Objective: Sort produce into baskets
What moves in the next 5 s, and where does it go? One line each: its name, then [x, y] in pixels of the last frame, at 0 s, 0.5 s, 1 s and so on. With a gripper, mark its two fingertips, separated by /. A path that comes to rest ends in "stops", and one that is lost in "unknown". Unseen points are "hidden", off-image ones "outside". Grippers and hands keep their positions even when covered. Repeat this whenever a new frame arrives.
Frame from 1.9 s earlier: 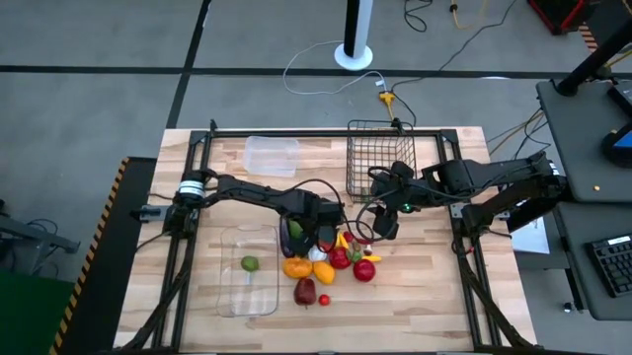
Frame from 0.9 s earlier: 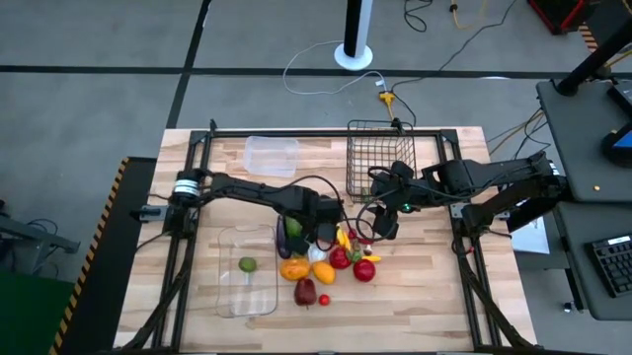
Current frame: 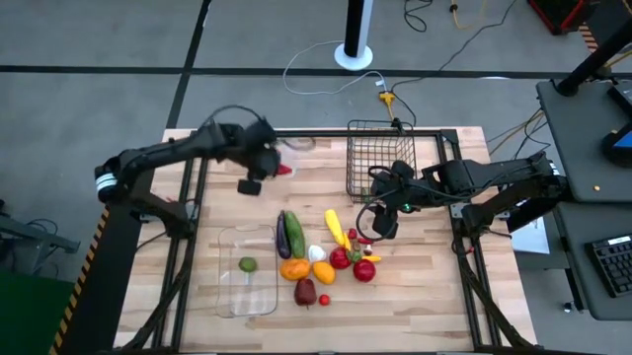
long red pepper: [275, 169] [274, 159] [284, 163] [299, 177] [309, 186] [317, 190] [316, 188] [336, 180] [355, 171] [371, 165] [372, 165]
robot's left gripper: [270, 166]/[269, 173] [268, 154]/[268, 160] [282, 160]/[281, 167] [305, 177]/[304, 185] [314, 186]/[314, 195] [321, 189]/[321, 197] [319, 184]/[320, 197] [307, 183]/[309, 201] [303, 194]/[305, 211] [297, 205]/[300, 223] [289, 219]/[290, 237]
robot's right gripper: [368, 207]/[373, 195] [368, 205]/[372, 192] [348, 199]/[352, 186] [334, 191]/[337, 176] [319, 188]/[321, 173] [312, 190]/[314, 178] [313, 186]/[314, 181] [333, 158]/[336, 154] [374, 155]/[379, 151] [370, 154]/[379, 147] [353, 186]/[358, 176]

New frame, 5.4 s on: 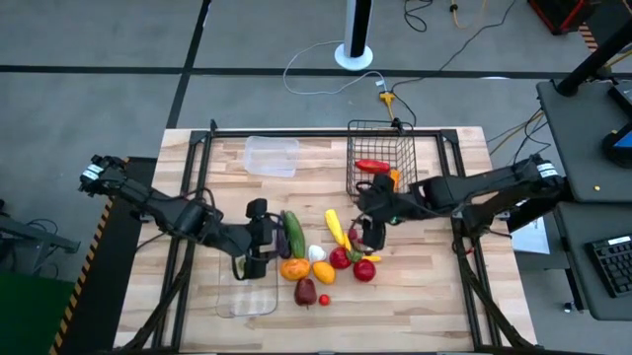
large red tomato: [340, 257] [340, 257] [340, 257] hidden hidden hidden hidden [308, 256] [278, 255] [267, 256] [260, 261]
robot's left gripper: [286, 231]/[286, 250] [286, 228]/[287, 247] [286, 228]/[287, 247] [286, 228]/[287, 247] [287, 227]/[288, 246] [287, 227]/[288, 246] [286, 226]/[287, 245] [273, 212]/[275, 232] [267, 207]/[269, 226] [259, 210]/[261, 229] [259, 211]/[261, 229]
robot's right gripper: [352, 219]/[355, 205] [348, 251]/[347, 227] [345, 266]/[342, 243] [344, 269]/[340, 247] [342, 270]/[338, 250] [341, 269]/[338, 251] [341, 265]/[339, 247] [310, 265]/[308, 245] [282, 264]/[280, 243] [270, 266]/[269, 246] [263, 270]/[262, 251]

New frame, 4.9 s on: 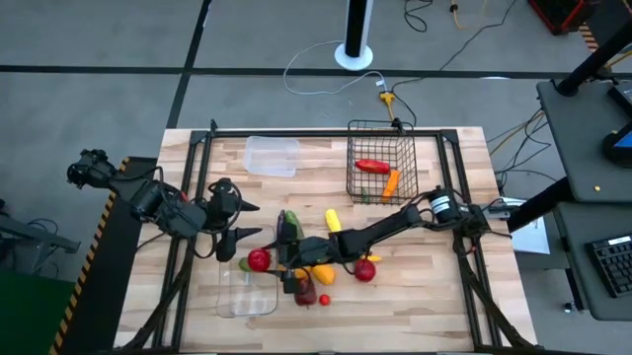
large red tomato: [259, 260] [264, 261] [250, 282] [254, 278] [258, 274] [260, 270] stops
robot's left gripper: [259, 211]/[261, 229] [259, 211]/[261, 230] [262, 214]/[264, 232] [263, 224]/[265, 242] [264, 232]/[266, 250] [264, 228]/[266, 247] [264, 226]/[266, 244] [264, 224]/[267, 243] [264, 222]/[267, 241] [271, 231]/[272, 250] [285, 244]/[283, 264]
robot's right gripper: [262, 270]/[262, 250] [267, 271]/[266, 251] [267, 271]/[266, 249] [301, 266]/[300, 244] [344, 251]/[351, 234] [347, 241]/[358, 232] [349, 236]/[360, 228] [350, 235]/[360, 229] [354, 232]/[358, 230] [339, 239]/[341, 235] [307, 253]/[308, 248]

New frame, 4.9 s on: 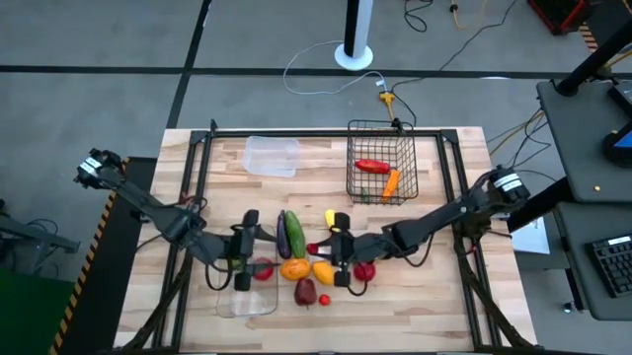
small red radish: [313, 248] [303, 250] [301, 249] [300, 248] [298, 248] [298, 248] [296, 246] [281, 207] hidden hidden hidden
robot's left gripper: [283, 244]/[281, 264] [286, 237]/[285, 256] [287, 235]/[286, 253] [288, 235]/[286, 253] [303, 240]/[302, 258] [302, 245]/[302, 253] [301, 246]/[301, 249] [286, 204]/[287, 207] [268, 163]/[269, 165] [263, 153]/[264, 154] [269, 146]/[270, 147]
robot's right gripper: [311, 252]/[311, 247] [302, 253]/[302, 248] [299, 251]/[299, 246] [297, 250]/[297, 245] [297, 251]/[297, 245] [297, 251]/[297, 245] [297, 253]/[297, 242] [309, 238]/[313, 221] [311, 236]/[315, 218] stops

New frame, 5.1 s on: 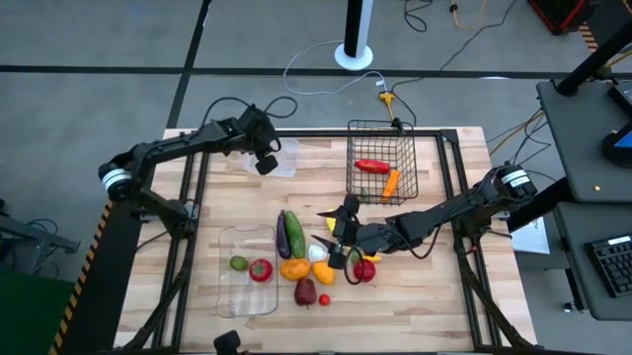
robot's left gripper: [269, 146]/[270, 148] [268, 144]/[271, 150] [263, 154]/[266, 160] [275, 189]/[277, 197] [276, 228]/[276, 237] [279, 242]/[278, 252] [276, 235]/[276, 244] stops
robot's right gripper: [312, 234]/[317, 215] [312, 233]/[318, 213] [315, 227]/[324, 210] [319, 229]/[327, 214] [323, 232]/[332, 219] [325, 239]/[334, 227] [329, 239]/[340, 229] [327, 242]/[339, 232] [329, 237]/[340, 228] [330, 236]/[341, 227] [333, 234]/[338, 229]

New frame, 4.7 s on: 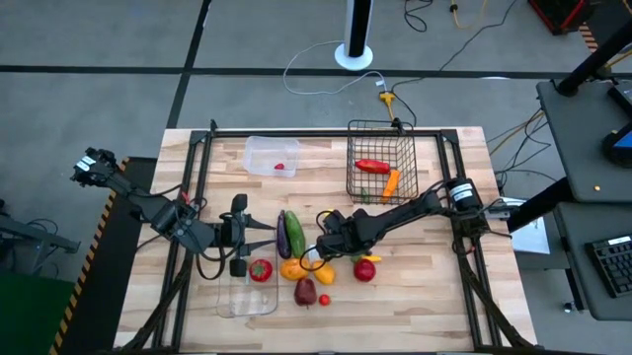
yellow squash: [331, 227] [329, 228] [322, 214] [317, 202] hidden hidden [384, 156] [385, 156] hidden [393, 155] [393, 155]
robot's right gripper: [331, 235]/[339, 228] [331, 234]/[336, 230] [318, 231]/[323, 226] [337, 199]/[342, 193] [363, 161]/[368, 155] [377, 150]/[383, 147] [382, 162]/[388, 159] [378, 162]/[388, 158] [364, 162]/[373, 156] [357, 223]/[362, 212] [358, 257]/[359, 244]

